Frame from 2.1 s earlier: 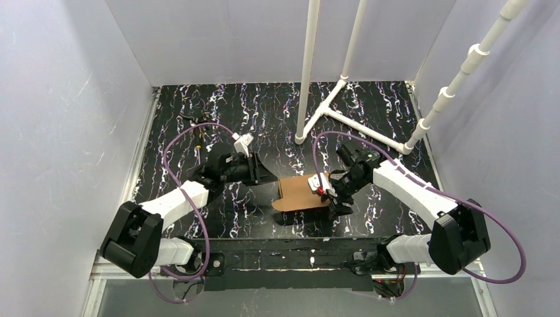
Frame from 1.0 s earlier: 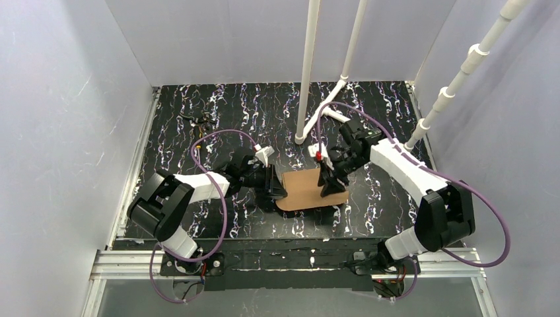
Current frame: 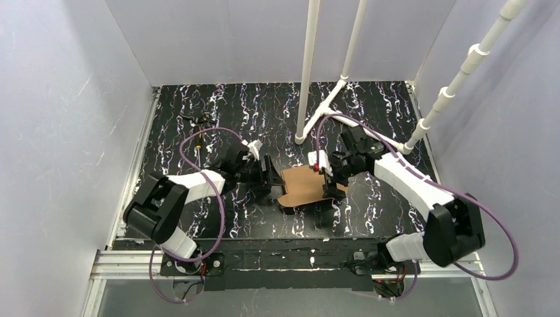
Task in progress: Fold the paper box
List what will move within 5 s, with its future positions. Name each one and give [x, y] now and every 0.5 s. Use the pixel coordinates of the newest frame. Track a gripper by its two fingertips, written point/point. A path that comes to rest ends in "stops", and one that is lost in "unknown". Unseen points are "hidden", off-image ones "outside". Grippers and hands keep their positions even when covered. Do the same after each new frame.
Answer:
brown cardboard box: [311, 186] [310, 185] [306, 180] [307, 179] [308, 178] [307, 176] [313, 169] [332, 151] [332, 154] [328, 162] [325, 169]
robot's left gripper: [272, 186]/[284, 183] [278, 184]/[283, 180] [273, 187]/[276, 183] [273, 184]/[276, 181] [275, 183]/[278, 180] [274, 183]/[278, 179] [256, 175]/[267, 165] [249, 174]/[260, 166] stops
robot's right gripper: [322, 197]/[319, 176] [322, 204]/[316, 183] [320, 191]/[318, 168] [322, 173]/[330, 158] [318, 167]/[328, 167] [315, 166]/[319, 169] [324, 154]/[329, 151] [333, 146]/[338, 132] [332, 158]/[332, 144] [319, 170]/[320, 154] [303, 196]/[301, 172]

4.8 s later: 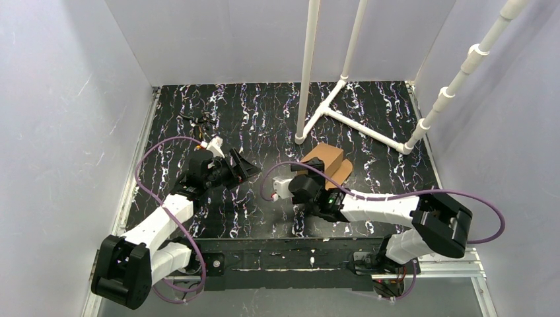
brown cardboard box: [326, 166] [324, 173] [324, 178] [325, 179] [326, 178] [309, 183] [291, 188] [277, 187] stops
robot's left gripper: [248, 177]/[260, 169] [245, 178]/[260, 168] [290, 160]/[298, 159] [318, 172]/[323, 173] [316, 172]/[321, 173] [296, 176]/[303, 177] [277, 179]/[287, 179] [253, 172]/[272, 171] [254, 174]/[274, 182] [262, 170]/[282, 183] [262, 168]/[282, 181]
robot's right gripper: [315, 180]/[315, 159] [286, 206]/[282, 180] [350, 153]/[352, 152] [351, 159]/[352, 159] [332, 163]/[335, 163] [331, 169]/[335, 166] [315, 181]/[316, 180] [303, 176]/[306, 174] [310, 176]/[314, 173] stops

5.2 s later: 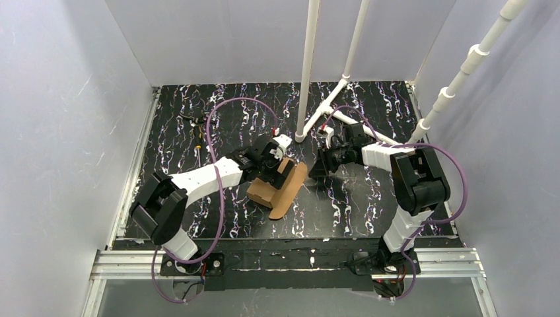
brown cardboard box: [277, 186] [274, 186] [274, 187] [274, 187] [274, 187] [271, 187] [269, 189] stops
robot's left gripper: [262, 168]/[282, 181] [259, 168]/[280, 182] [251, 167]/[273, 177] [254, 171]/[275, 179] [255, 174]/[276, 182] [255, 175]/[276, 183] stops
robot's right gripper: [309, 174]/[312, 171] [308, 174]/[312, 171] [306, 171]/[311, 167] [300, 168]/[304, 164] [299, 168]/[303, 165] [297, 170]/[301, 168] [296, 172]/[299, 172] [295, 174]/[297, 173] [295, 178]/[296, 177] stops

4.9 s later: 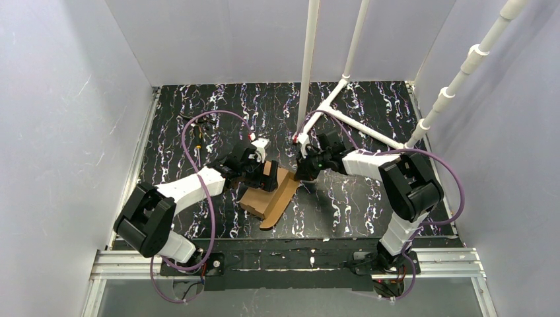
robot's left gripper: [256, 179]/[277, 185] [256, 178]/[277, 184] [255, 177]/[277, 184] [257, 179]/[279, 191] [258, 180]/[278, 197] [255, 180]/[272, 197] [256, 181]/[271, 196] [256, 178]/[276, 195] [256, 174]/[275, 188] [258, 174]/[278, 189] [247, 169]/[270, 178]

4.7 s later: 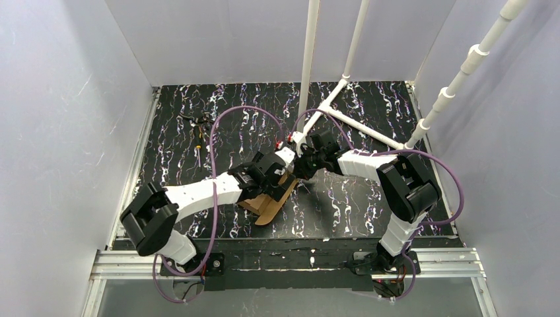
robot's left gripper: [258, 173]/[279, 188] [246, 172]/[269, 180] [251, 174]/[272, 179] [252, 178]/[273, 183] stops

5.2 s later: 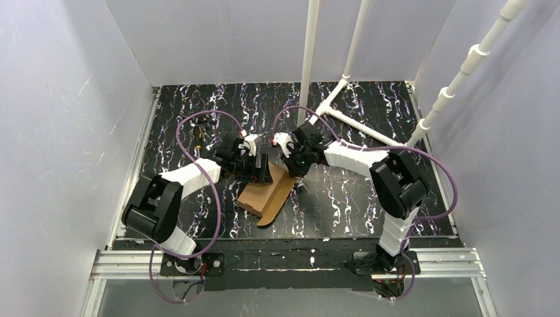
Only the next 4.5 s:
robot's left gripper: [256, 179]/[272, 182] [256, 179]/[273, 181] [255, 180]/[273, 180] [249, 175]/[269, 174] [232, 175]/[252, 171] [244, 220]/[250, 218] [246, 223]/[250, 221] [241, 219]/[245, 217] [240, 218]/[245, 216] [238, 215]/[244, 212]
robot's right gripper: [290, 175]/[290, 175] [288, 173]/[288, 173] [285, 172]/[286, 170] [283, 168]/[288, 156] [302, 210]/[293, 187] [300, 216]/[289, 194] [282, 242]/[270, 228] [270, 232]/[263, 220] [269, 225]/[266, 219] [271, 217]/[270, 217]

